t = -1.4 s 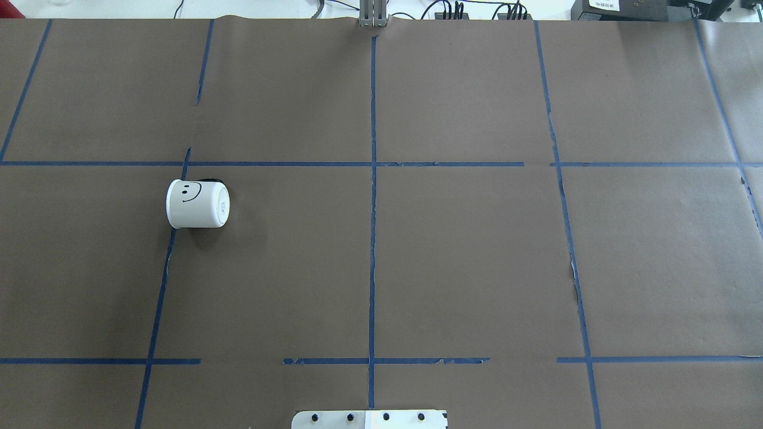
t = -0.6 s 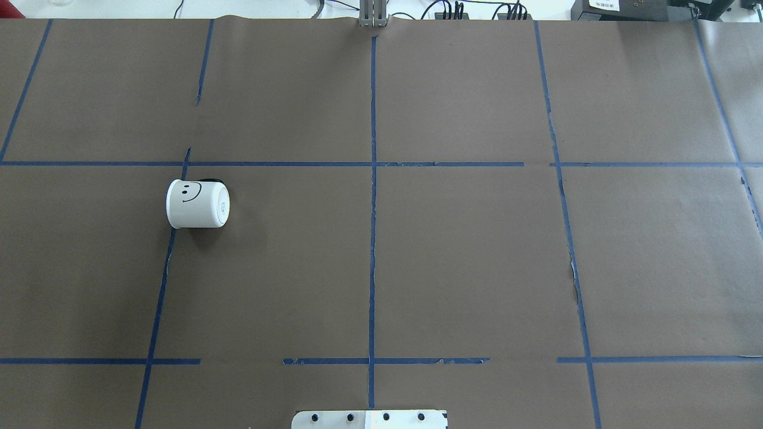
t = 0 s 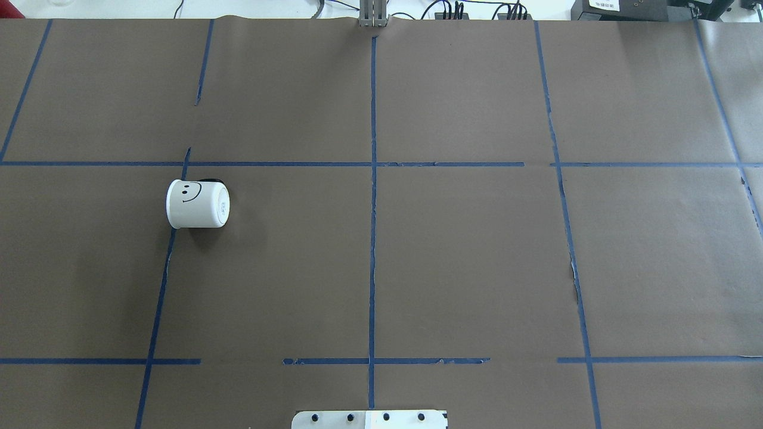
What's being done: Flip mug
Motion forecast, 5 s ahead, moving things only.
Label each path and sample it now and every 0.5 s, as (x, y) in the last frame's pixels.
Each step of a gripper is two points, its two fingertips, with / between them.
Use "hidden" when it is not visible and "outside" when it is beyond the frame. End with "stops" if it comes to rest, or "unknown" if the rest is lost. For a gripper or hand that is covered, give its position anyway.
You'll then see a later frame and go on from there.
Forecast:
robot's left gripper: outside outside/(36, 168) (66, 200)/(89, 180) (122, 189)/(135, 167) (163, 190)/(179, 181) (165, 195)/(183, 192) (173, 201)/(189, 196) (176, 201)/(188, 196) (183, 198)/(193, 192) (190, 195)/(199, 190) (198, 193)/(200, 192)

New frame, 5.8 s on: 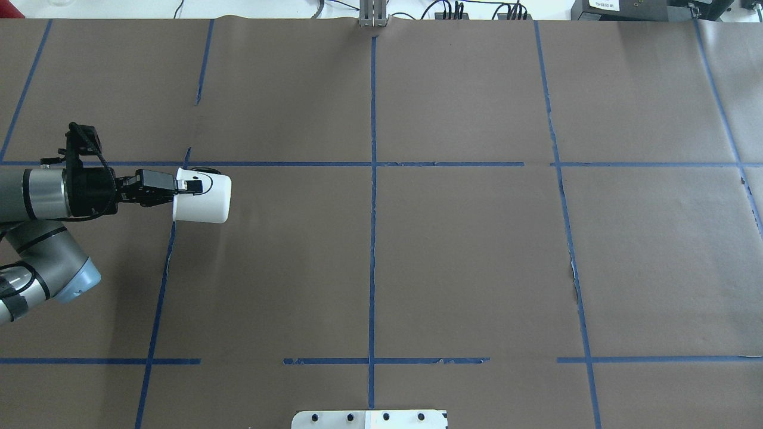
white smiley mug: (202, 195) (250, 173) (310, 157) (354, 185) (373, 200) (371, 207) (368, 213) stops
robot's left gripper: (204, 187)/(204, 186) (254, 157)/(255, 156) (324, 137)/(326, 135) (372, 170)/(375, 169) (392, 191)/(394, 191) (387, 199)/(390, 198) (384, 206)/(387, 205) (377, 207)/(398, 202) (361, 185)/(408, 175) (288, 139)/(341, 135) (119, 58)/(178, 68)

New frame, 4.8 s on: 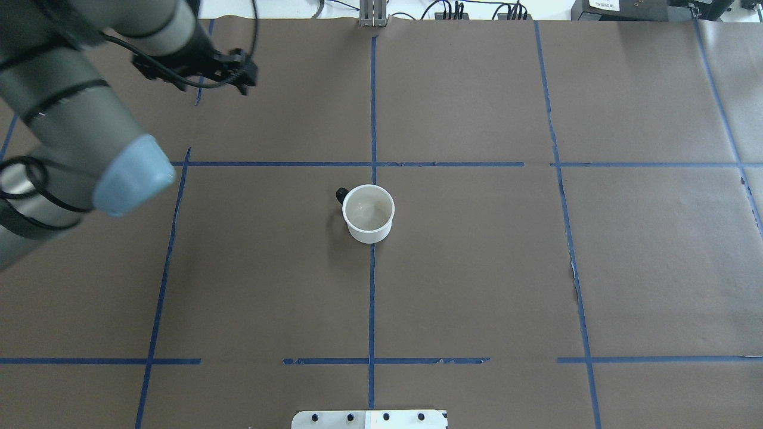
robot's left gripper: (189, 86)/(246, 91) outside/(3, 50) outside outside outside outside outside outside outside outside outside

